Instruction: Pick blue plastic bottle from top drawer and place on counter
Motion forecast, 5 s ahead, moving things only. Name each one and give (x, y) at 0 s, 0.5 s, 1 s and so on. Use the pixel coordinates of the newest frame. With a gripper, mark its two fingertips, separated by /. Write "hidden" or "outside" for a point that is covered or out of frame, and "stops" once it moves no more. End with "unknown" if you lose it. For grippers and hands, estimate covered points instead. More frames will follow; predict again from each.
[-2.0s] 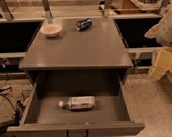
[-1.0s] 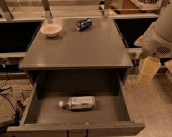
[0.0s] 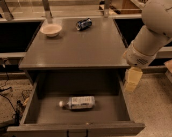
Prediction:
robot gripper with yellow fingers: (128, 92)/(123, 56) (125, 95)/(120, 58) (123, 98)/(117, 61) (120, 99)/(114, 63) (116, 98)/(109, 63) (112, 97)/(105, 64) (111, 101)/(103, 67) (107, 110)/(98, 74) (103, 111)/(94, 76) (96, 112)/(87, 80) (94, 112)/(85, 81)

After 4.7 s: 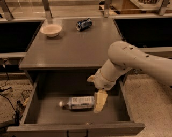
robot gripper with yellow fingers: (96, 112)/(87, 80) (93, 113)/(84, 82) (90, 113)/(83, 83) (87, 113)/(82, 83) (84, 113)/(82, 84) (83, 112)/(81, 85) (81, 113)/(81, 85) (79, 114)/(82, 85) (80, 115)/(82, 86) (78, 116)/(81, 88) (78, 116)/(80, 88)

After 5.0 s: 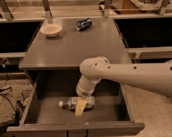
clear plastic bottle with blue label: (78, 103) (78, 103) (78, 103) (78, 103) (78, 104) (78, 105) (78, 105) (78, 105) (80, 103) (82, 99) (84, 97)
robot gripper with yellow fingers: (78, 116)/(80, 88) (78, 118)/(80, 89) (78, 119)/(80, 91) (78, 119)/(80, 93) (78, 116)/(80, 96) (77, 113)/(79, 99) (77, 112)/(79, 100) (77, 112)/(79, 100) (79, 110)/(81, 97) (81, 107)/(83, 94) (82, 104)/(84, 91)

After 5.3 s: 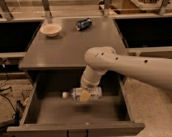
clear plastic bottle with blue label: (84, 94) (87, 88) (91, 83) (91, 83) (90, 73) (88, 62) (87, 59) (85, 55) (83, 52) stops
robot gripper with yellow fingers: (83, 101)/(85, 88) (85, 96)/(87, 82) (89, 92)/(91, 77) (89, 92)/(91, 77) (88, 82)/(90, 66) (86, 71)/(88, 55) (85, 68)/(87, 53) (83, 63)/(84, 49) (82, 59)/(83, 47) stops

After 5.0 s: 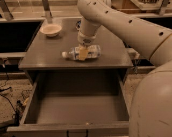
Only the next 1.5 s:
robot gripper with yellow fingers: (82, 60)/(83, 47) (82, 60)/(83, 47) (82, 63)/(82, 43) (83, 66)/(82, 39)

